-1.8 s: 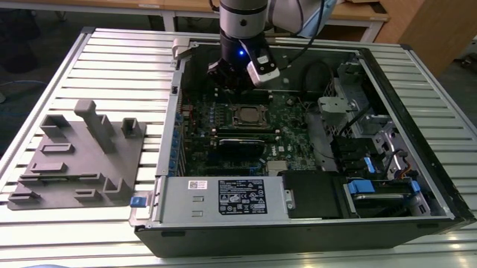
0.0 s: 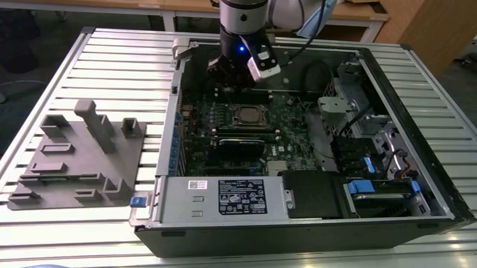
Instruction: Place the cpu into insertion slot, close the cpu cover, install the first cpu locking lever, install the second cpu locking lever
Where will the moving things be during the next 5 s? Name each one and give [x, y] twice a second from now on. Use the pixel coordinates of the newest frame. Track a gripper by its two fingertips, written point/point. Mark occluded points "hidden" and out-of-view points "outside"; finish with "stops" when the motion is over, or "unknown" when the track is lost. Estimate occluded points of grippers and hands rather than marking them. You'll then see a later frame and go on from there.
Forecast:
gripper: [238, 103]/[238, 103] [238, 102]/[238, 102] [235, 102]/[234, 102] [229, 103]/[229, 103] [227, 101]/[226, 101] [226, 97]/[225, 97] stops

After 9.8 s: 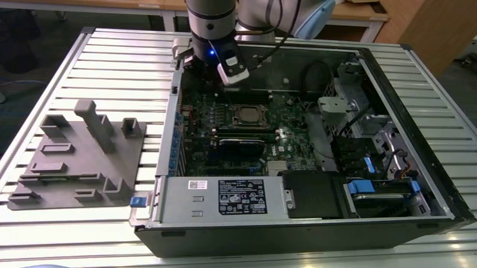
metal cpu locking lever: [227, 94] [227, 94] [227, 94] [227, 93] [231, 92] [237, 92] [246, 98] stops
gripper: [217, 94]/[217, 94] [218, 94]/[218, 94] [219, 94]/[219, 94] [222, 94]/[221, 94] [227, 94]/[227, 94] [234, 94]/[233, 94] [238, 94]/[238, 94] stops

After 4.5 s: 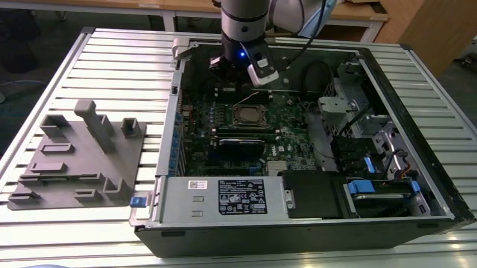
gripper: [239, 95]/[238, 95] [240, 97]/[239, 97] [241, 98]/[241, 98] [243, 99]/[243, 99] [244, 99]/[244, 99] [244, 98]/[244, 98] [245, 98]/[245, 98] [247, 99]/[247, 99] stops

